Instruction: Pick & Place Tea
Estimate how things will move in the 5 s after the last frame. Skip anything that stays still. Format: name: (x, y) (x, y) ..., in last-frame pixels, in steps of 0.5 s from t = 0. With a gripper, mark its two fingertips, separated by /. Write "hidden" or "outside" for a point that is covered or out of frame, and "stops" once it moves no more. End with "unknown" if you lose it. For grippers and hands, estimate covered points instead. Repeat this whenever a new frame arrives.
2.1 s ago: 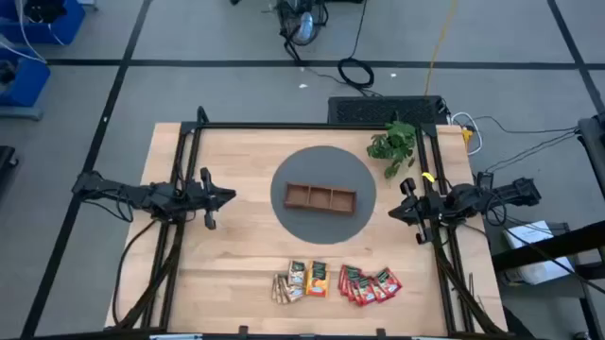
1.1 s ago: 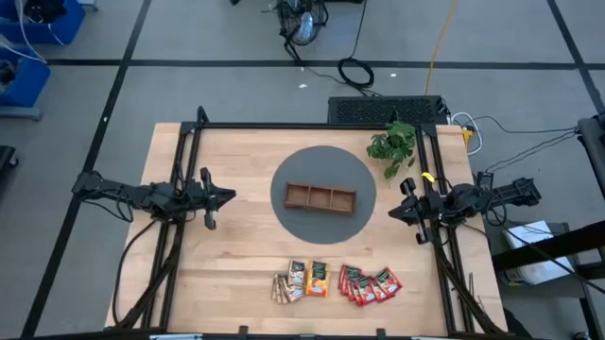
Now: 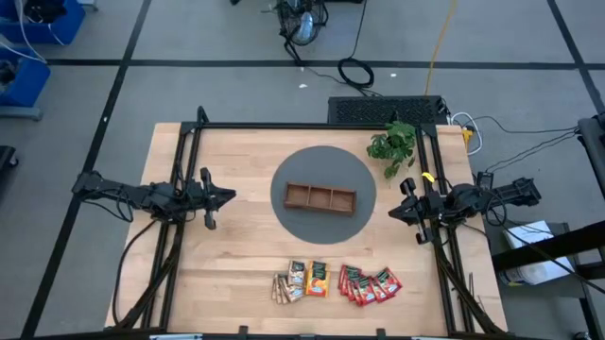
robot's left gripper: (238, 192)/(238, 195) (238, 192)/(238, 195) (238, 192)/(238, 195) (238, 192)/(238, 195) (238, 192)/(238, 195) (238, 192)/(238, 195) (237, 191)/(237, 193) (244, 191)/(244, 193) (307, 230)/(307, 233) (340, 252)/(339, 254) (338, 263)/(337, 266)
robot's right gripper: (386, 216)/(386, 216) (386, 216)/(386, 216) (386, 216)/(386, 216) (386, 216)/(386, 216) (386, 216)/(386, 216) (386, 216)/(386, 216) (386, 215)/(386, 215) (386, 215)/(386, 215) (384, 217)/(384, 217) (382, 240)/(382, 240) (379, 279)/(376, 275)

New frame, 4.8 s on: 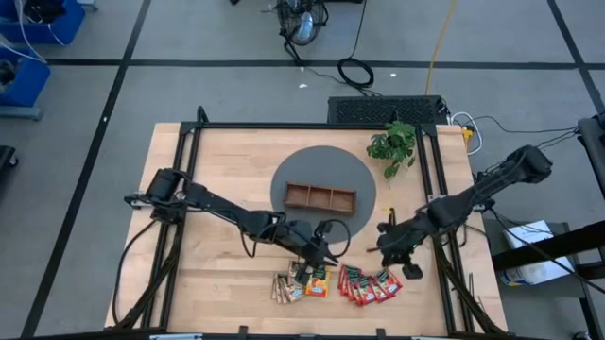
robot's left gripper: (339, 263)/(338, 265) (337, 261)/(336, 264) (337, 260)/(335, 263) (337, 260)/(335, 263) (337, 260)/(335, 263) (337, 260)/(335, 263) (337, 259)/(336, 261) (336, 258)/(335, 261) (340, 230)/(339, 249) (339, 228)/(339, 243) (338, 235)/(338, 236)
robot's right gripper: (382, 269)/(382, 268) (379, 283)/(373, 274) (380, 284)/(373, 273) (377, 286)/(370, 277) (379, 283)/(373, 276) (377, 275)/(377, 275) (369, 270)/(369, 270) (356, 248)/(356, 248) (345, 237)/(345, 237) (340, 238)/(340, 238) (340, 239)/(340, 239)

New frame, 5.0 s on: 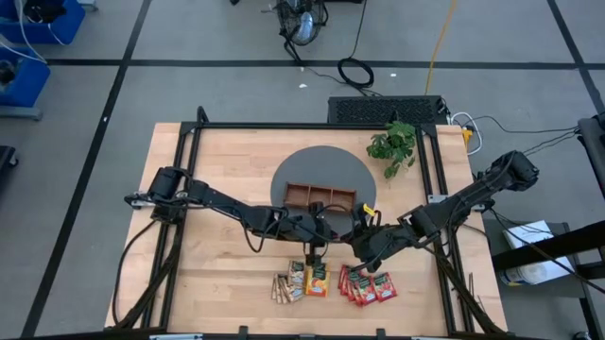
red tea packet: hidden (342, 236) (342, 236) (342, 236) hidden hidden hidden hidden hidden (343, 196) (344, 196)
robot's left gripper: (338, 235)/(338, 236) (338, 234)/(338, 234) (338, 234)/(338, 234) (338, 233)/(338, 235) (314, 220)/(314, 233) (294, 243)/(293, 252) (292, 247)/(291, 255) stops
robot's right gripper: (340, 239)/(340, 239) (347, 237)/(347, 223) (346, 242)/(346, 228) (344, 236)/(344, 235) (353, 222)/(353, 222) (347, 199)/(347, 199) (345, 193)/(345, 193) (346, 192)/(346, 192) (347, 197)/(347, 197) (353, 195)/(353, 195) (348, 196)/(348, 196)

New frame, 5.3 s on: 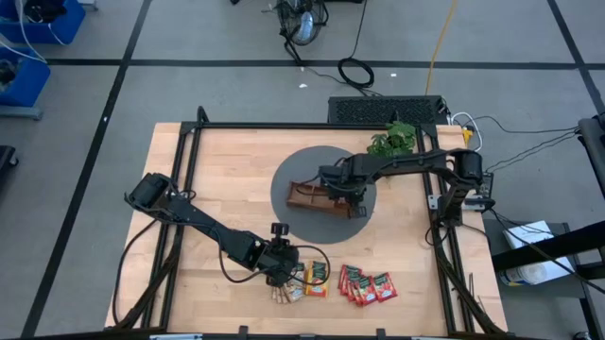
robot's left gripper: (294, 248)/(293, 256) (295, 247)/(294, 254) (294, 228)/(294, 235) (282, 187)/(284, 194) (280, 174)/(281, 175) (292, 193)/(292, 193) (294, 202)/(294, 204) (288, 193)/(289, 195) (291, 226)/(291, 228) (297, 260)/(297, 262) (313, 284)/(312, 286)
robot's right gripper: (353, 196)/(353, 196) (352, 196)/(351, 194) (353, 199)/(353, 191) (345, 188)/(347, 181) (338, 216)/(338, 216) (350, 218)/(350, 218) (350, 212)/(350, 212) (348, 218)/(348, 218) (339, 247)/(339, 247) (336, 267)/(336, 267) (334, 282)/(332, 278)

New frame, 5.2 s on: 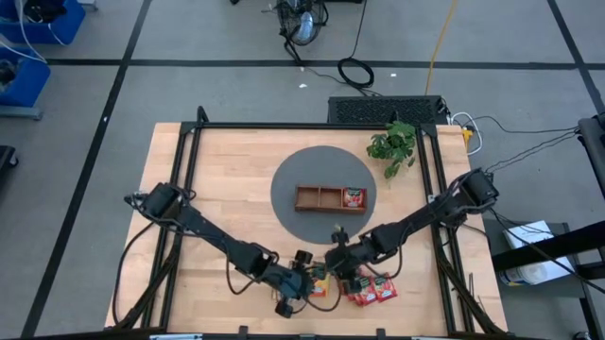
yellow tea packet: (318, 283) (318, 284) (318, 284) (318, 286) (321, 289) (323, 293) (325, 296) (323, 295) (320, 295) (317, 291) (317, 286)
robot's left gripper: (315, 289)/(314, 291) (312, 289)/(311, 291) (311, 287)/(310, 289) (311, 286)/(310, 288) (311, 285)/(310, 287) (312, 283)/(311, 285) (311, 282)/(310, 285) (311, 301)/(310, 303) (317, 278)/(317, 280) (318, 272)/(318, 274) (320, 265)/(320, 268)
robot's right gripper: (329, 275)/(328, 268) (328, 280)/(327, 273) (327, 276)/(327, 270) (327, 280)/(326, 274) (326, 280)/(326, 274) (324, 270)/(324, 270) (325, 263)/(325, 263) (333, 278)/(333, 278) (334, 280)/(334, 279) (329, 274)/(328, 269) (327, 294)/(325, 290)

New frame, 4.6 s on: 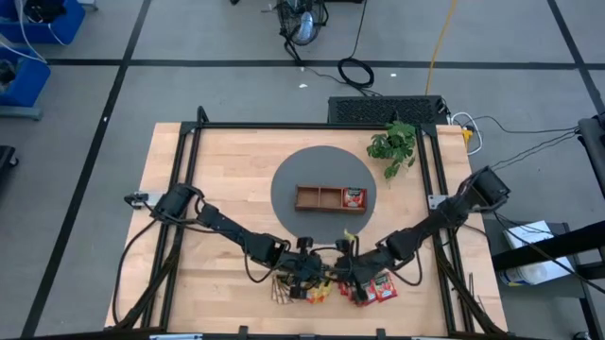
yellow tea packet: (317, 291) (318, 285) (316, 284) (318, 282) (319, 278) (317, 276) (314, 274) stops
robot's left gripper: (318, 272)/(318, 274) (320, 264)/(320, 266) (319, 263)/(319, 265) (314, 272)/(314, 274) (311, 270)/(310, 272) (309, 266)/(309, 268) (307, 262)/(307, 264) stops
robot's right gripper: (330, 284)/(329, 279) (325, 291)/(323, 287) (319, 274)/(319, 273) (319, 267)/(319, 267) (317, 262)/(317, 262) (315, 262)/(315, 260) (325, 260)/(325, 253) (327, 258)/(329, 251) (329, 259)/(331, 254) (319, 248)/(322, 243) (322, 253)/(324, 248)

